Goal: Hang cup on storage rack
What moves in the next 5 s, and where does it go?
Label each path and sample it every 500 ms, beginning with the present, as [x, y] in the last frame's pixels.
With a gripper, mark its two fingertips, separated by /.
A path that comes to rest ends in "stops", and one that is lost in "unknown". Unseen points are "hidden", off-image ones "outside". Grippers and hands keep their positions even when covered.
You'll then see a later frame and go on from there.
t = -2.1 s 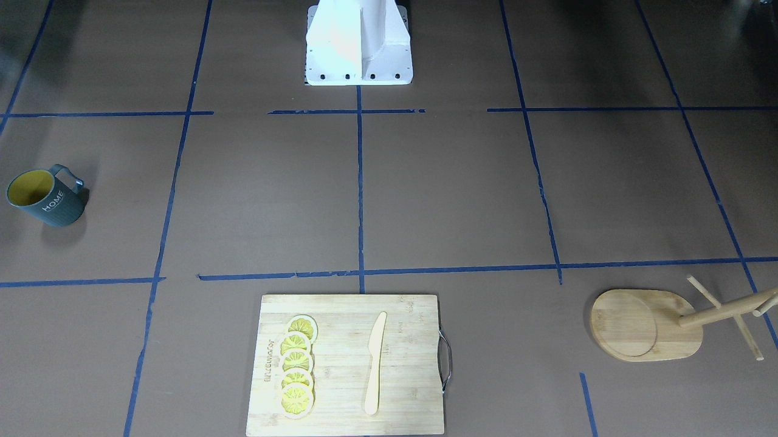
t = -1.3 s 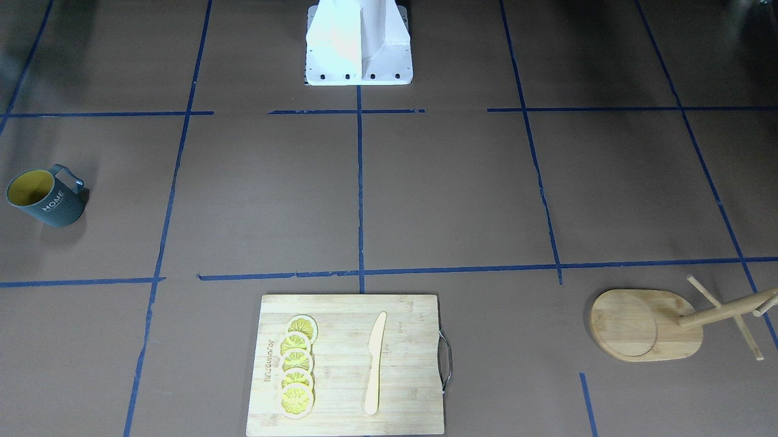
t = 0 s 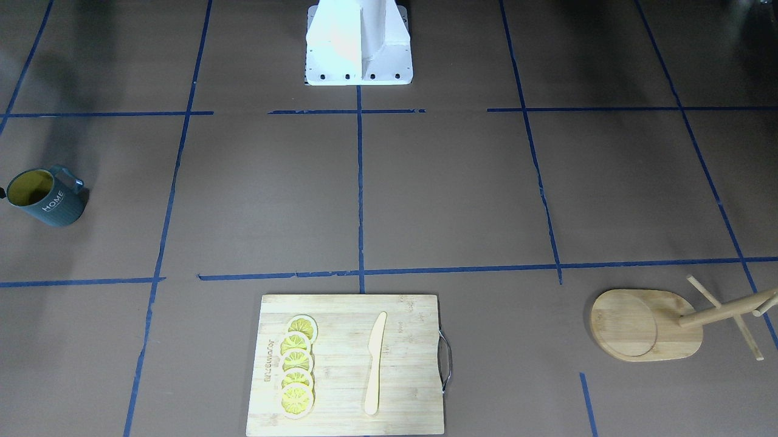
blue mug with yellow interior: [47, 197] [47, 197] [47, 197] [52, 195] [63, 192] [73, 189] [140, 185] [234, 182] [328, 178] [366, 177] [366, 179]
robot's right gripper: [11, 196]/outside [26, 191]/outside [43, 189]/outside [42, 195]/[11, 211] [32, 204]/[30, 205] [46, 197]/[44, 198] [143, 192]/[141, 192] [270, 177]/[268, 177] [341, 168]/[339, 168] [349, 174]/[348, 174] [357, 176]/[340, 173]

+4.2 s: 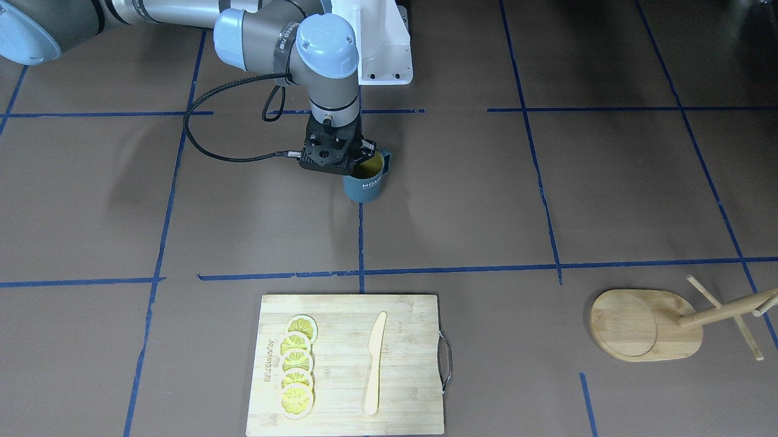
robot's left gripper: outside outside outside outside outside outside outside outside [768, 166]/[722, 135] [658, 176]/[618, 141] [530, 185]/[497, 152]
robot's right gripper: [347, 170]/[345, 169] [350, 175]/[348, 175] [365, 173]/[335, 169] [348, 166]/[300, 165] [229, 200]/[173, 206] [82, 219]/[17, 230] outside outside stops

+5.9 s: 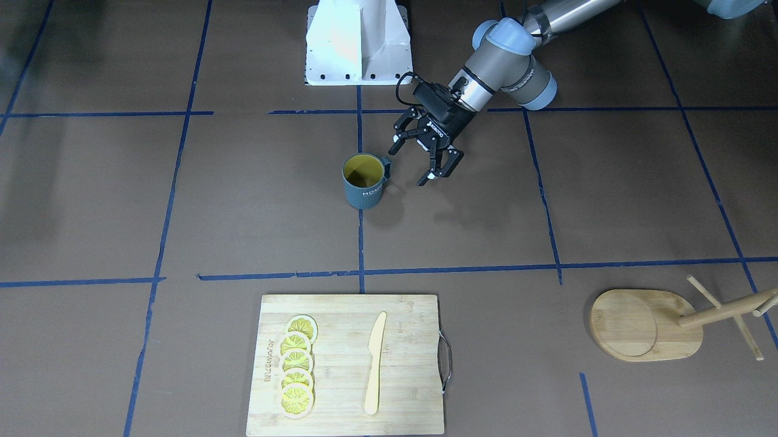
blue mug with yellow interior: [366, 181] [366, 181] [363, 181] [365, 185] [368, 190] [385, 203] [445, 242] [506, 280] [628, 316] [686, 328] [735, 337]
robot's left gripper: [419, 185]/[393, 156] [401, 182]/[377, 155] [387, 181]/[371, 163] [380, 176]/[373, 169] [379, 175]/[372, 168] [387, 185]/[379, 179] [415, 209]/[410, 206] [489, 248]/[492, 250] [599, 279]/[613, 283] [700, 287]/[722, 291] [726, 296]/[747, 300]

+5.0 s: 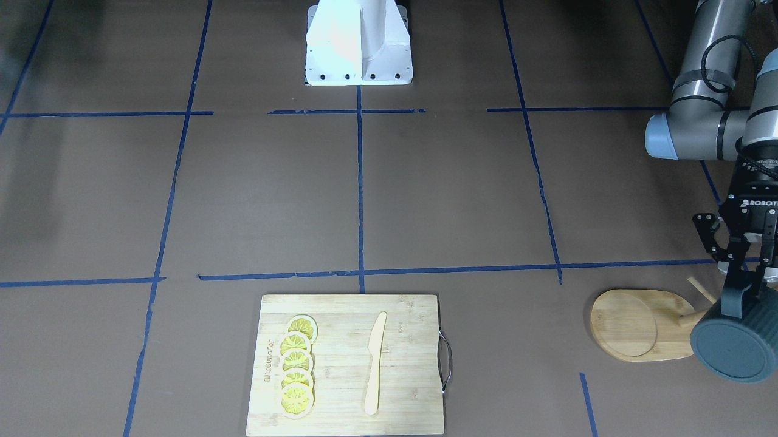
blue mug with yellow interior: [739, 337] [749, 340] [756, 340] [755, 334] [753, 327] [744, 319] [739, 314] stops
robot's left gripper: [727, 297]/[748, 301] [750, 309]/[770, 313] [752, 306]/[771, 309] [753, 302]/[772, 305] [750, 296]/[768, 299] [743, 288]/[761, 292] [723, 286]/[739, 289] [697, 277]/[751, 288] [699, 238]/[772, 248] [695, 183]/[756, 181] [692, 188]/[707, 166]

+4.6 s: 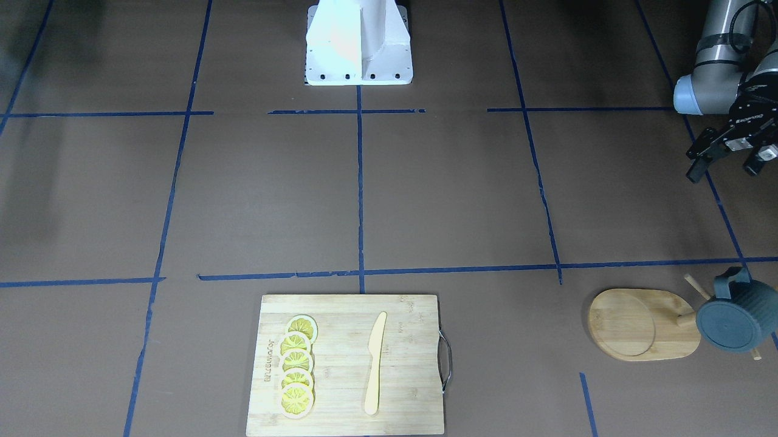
robot's left gripper: [692, 181]/[744, 175] [695, 189]/[699, 165] [730, 202]/[693, 179] outside/[761, 209] outside outside outside outside outside outside outside

